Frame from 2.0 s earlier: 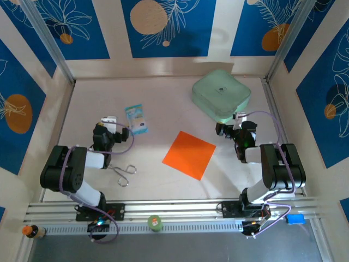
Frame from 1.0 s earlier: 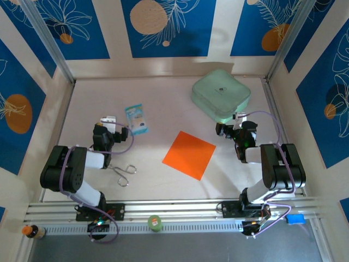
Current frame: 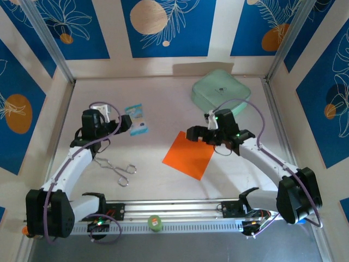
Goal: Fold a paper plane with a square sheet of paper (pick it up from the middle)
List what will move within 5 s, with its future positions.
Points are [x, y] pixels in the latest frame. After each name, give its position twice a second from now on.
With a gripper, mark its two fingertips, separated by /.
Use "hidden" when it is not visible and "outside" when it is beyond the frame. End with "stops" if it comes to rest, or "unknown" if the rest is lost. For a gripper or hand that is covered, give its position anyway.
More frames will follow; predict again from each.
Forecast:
orange square paper sheet: [189, 156] [189, 156] [184, 154] [179, 155] [174, 156] [172, 156] stops
robot's left gripper: [112, 123]/[128, 119] [123, 132]/[136, 127] [118, 132]/[133, 126] [119, 130]/[133, 125] [122, 130]/[135, 126] [131, 135]/[145, 132] [150, 145]/[163, 145] [164, 151]/[180, 154] [162, 151]/[180, 153] stops
robot's right gripper: [188, 135]/[202, 137] [186, 155]/[201, 161] [185, 156]/[200, 159] [175, 160]/[188, 156] [178, 152]/[191, 151] [178, 154]/[191, 157] [187, 138]/[200, 145] [201, 137]/[214, 146] stops

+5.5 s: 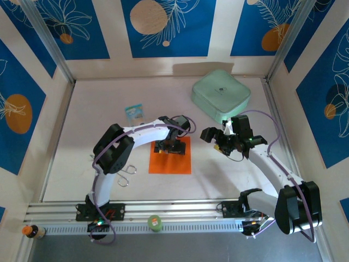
orange square paper sheet: [170, 155] [170, 154] [172, 153] [188, 148] [194, 147] [193, 149] [192, 151] [189, 154] [187, 155] [184, 156] [183, 156]
robot's left gripper: [162, 153]/[179, 155] [163, 153]/[178, 155] [169, 151]/[176, 152] [186, 143]/[192, 143] [191, 144]/[196, 142] [189, 147]/[193, 145] [188, 150]/[192, 147] [183, 154]/[189, 151] [178, 154]/[186, 152] [174, 155]/[182, 153] [173, 155]/[181, 153]
robot's right gripper: [202, 137]/[215, 146] [202, 137]/[215, 146] [203, 137]/[217, 145] [211, 134]/[225, 143] [213, 130]/[224, 140] [210, 129]/[220, 139] [206, 131]/[216, 140] [205, 133]/[214, 142] [202, 136]/[212, 145] [195, 140]/[206, 149] [194, 141]/[205, 149]

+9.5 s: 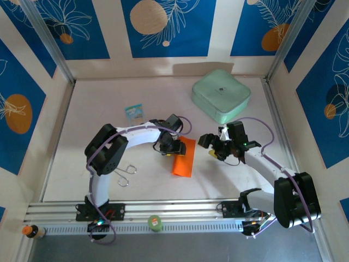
robot's right gripper: [199, 143]/[210, 152] [199, 143]/[210, 152] [200, 143]/[210, 152] [199, 143]/[210, 152] [199, 144]/[208, 152] [199, 144]/[208, 152] [198, 147]/[204, 152] [191, 154]/[191, 154] [187, 157]/[187, 157] stops

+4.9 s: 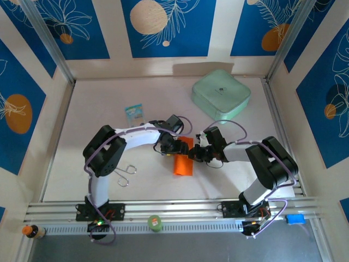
robot's left gripper: [172, 154]/[184, 154] [168, 147]/[175, 146] [183, 142]/[183, 142] [180, 150]/[180, 150] [180, 149]/[180, 149] [178, 151]/[178, 151] [177, 151]/[177, 151] [177, 144]/[178, 144] [177, 144]/[178, 143] [177, 145]/[177, 145] [177, 141]/[177, 141]

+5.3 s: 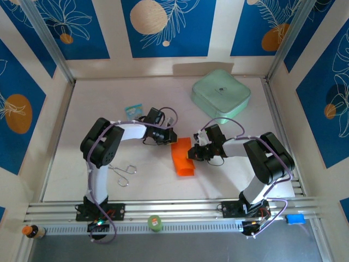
robot's left gripper: [176, 142]/[177, 141] [174, 135]/[175, 135] [174, 129]/[175, 128] [179, 148]/[180, 147] [176, 154]/[177, 154] [175, 153]/[176, 153] [177, 155]/[177, 155] [173, 159]/[174, 159] [178, 157]/[179, 157] [175, 163]/[175, 163] [176, 160]/[177, 160]

